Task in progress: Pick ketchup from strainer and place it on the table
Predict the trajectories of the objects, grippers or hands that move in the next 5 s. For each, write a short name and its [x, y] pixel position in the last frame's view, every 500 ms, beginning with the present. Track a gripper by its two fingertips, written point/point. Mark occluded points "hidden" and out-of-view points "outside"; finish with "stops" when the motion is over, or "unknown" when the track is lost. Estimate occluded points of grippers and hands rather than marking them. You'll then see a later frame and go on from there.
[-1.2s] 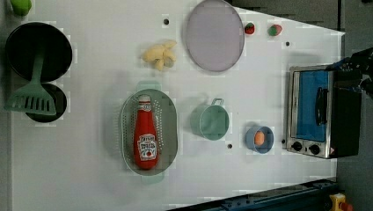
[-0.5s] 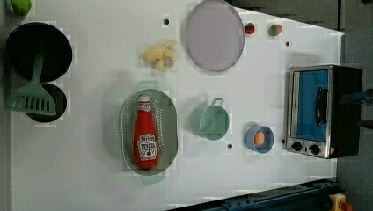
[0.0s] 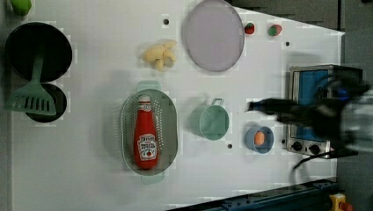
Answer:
red ketchup bottle: [146, 136] [146, 136] [146, 136] [146, 136] [144, 135] [144, 134] [153, 138] [172, 137] [218, 107] [275, 78] [293, 79]
robot gripper: [248, 107]/[277, 118] [198, 124]/[224, 130] [148, 140]/[171, 143] [132, 153]/[156, 155] [133, 150]/[156, 151] [133, 147]/[154, 148] [137, 151]/[161, 153] [153, 154]/[181, 156] [197, 120]/[226, 127] [257, 83]/[283, 95] [277, 82]/[299, 95]

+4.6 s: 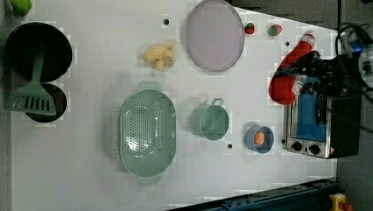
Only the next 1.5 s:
red ketchup bottle: [292, 72] [293, 82] [284, 92] [269, 98]
robot gripper: [274, 75]/[299, 89] [278, 85]/[299, 98] [271, 94]/[288, 106] [258, 99]/[273, 111]

